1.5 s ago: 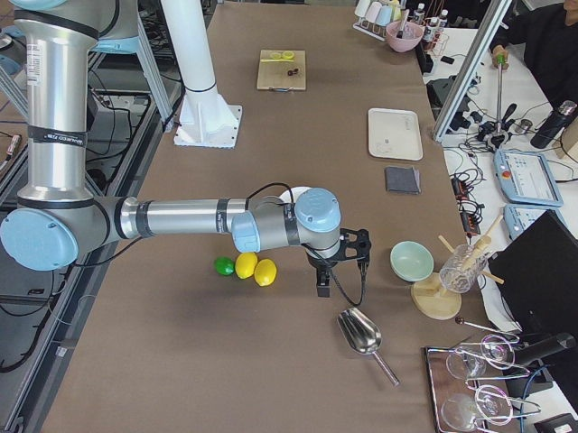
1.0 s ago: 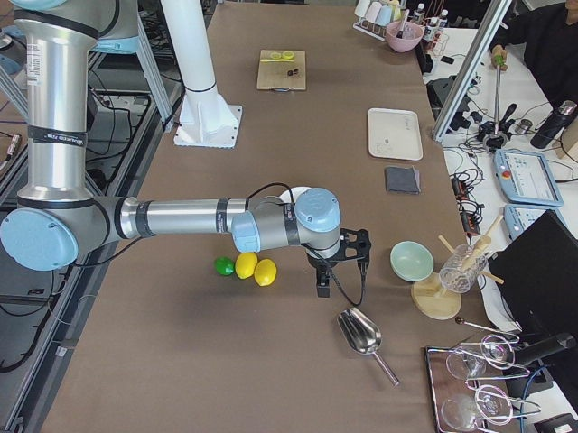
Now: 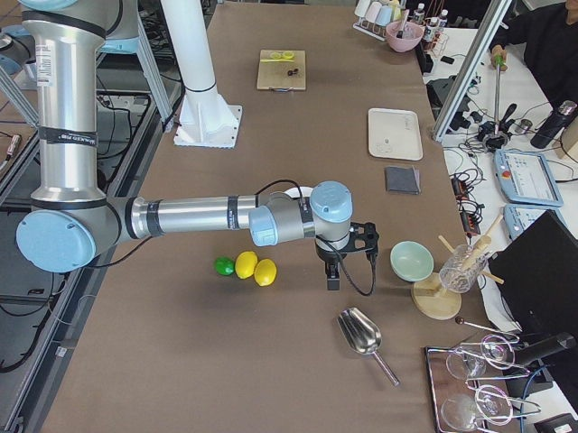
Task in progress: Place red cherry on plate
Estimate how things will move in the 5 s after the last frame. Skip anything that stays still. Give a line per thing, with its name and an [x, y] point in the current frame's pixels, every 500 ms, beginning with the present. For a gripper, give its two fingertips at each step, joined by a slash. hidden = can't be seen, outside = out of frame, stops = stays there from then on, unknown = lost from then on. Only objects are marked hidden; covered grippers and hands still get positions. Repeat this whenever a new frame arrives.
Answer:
robot's right gripper: [332, 255]/[333, 285] [332, 252]/[333, 282] [332, 250]/[334, 280] [333, 248]/[335, 279] [332, 244]/[334, 275] [331, 245]/[333, 275] [335, 227]/[339, 254] [325, 213]/[331, 237] [313, 213]/[320, 234] [308, 215]/[315, 236] [314, 224]/[315, 228]

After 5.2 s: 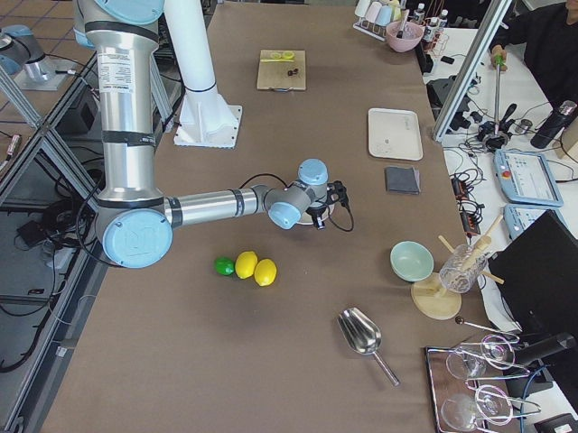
round white plate: [308, 202] [315, 171] [322, 141] [318, 131] [313, 126] [307, 121] stops
robot's left gripper: outside outside outside outside outside outside outside [330, 17]/[333, 22] [311, 45]/[316, 51] [296, 58]/[299, 67] [289, 64]/[292, 74]
robot's right gripper: [316, 223]/[316, 224] [323, 201]/[323, 202] [332, 163]/[332, 164] [320, 140]/[320, 141] [310, 134]/[310, 135] [309, 133]/[309, 137] [319, 125]/[320, 143] [337, 132]/[338, 152] [349, 145]/[352, 166] [353, 155]/[356, 177] [352, 158]/[356, 180]

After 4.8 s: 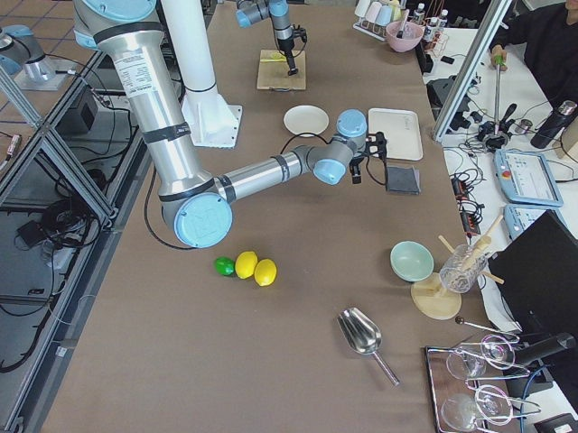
pair of dark red cherries: [293, 71] [293, 71] [293, 71] [302, 74] [312, 77] [312, 92] [306, 112] [303, 117] stops
robot's left gripper: [290, 63]/[294, 72] [289, 67]/[291, 74] [291, 70]/[291, 72] [298, 64]/[298, 65] [311, 69]/[312, 70] [307, 92]/[308, 93] [303, 109]/[304, 110] [306, 103]/[308, 110] [333, 67]/[332, 78] [355, 21]/[353, 34] outside
robot's right gripper: [352, 158]/[356, 180] [352, 157]/[356, 179] [352, 157]/[356, 179] [352, 157]/[356, 179] [352, 159]/[356, 181] [352, 162]/[355, 184] [352, 163]/[355, 185] [352, 163]/[355, 186] [360, 182]/[365, 204] [366, 229]/[377, 252] [341, 276]/[348, 306]

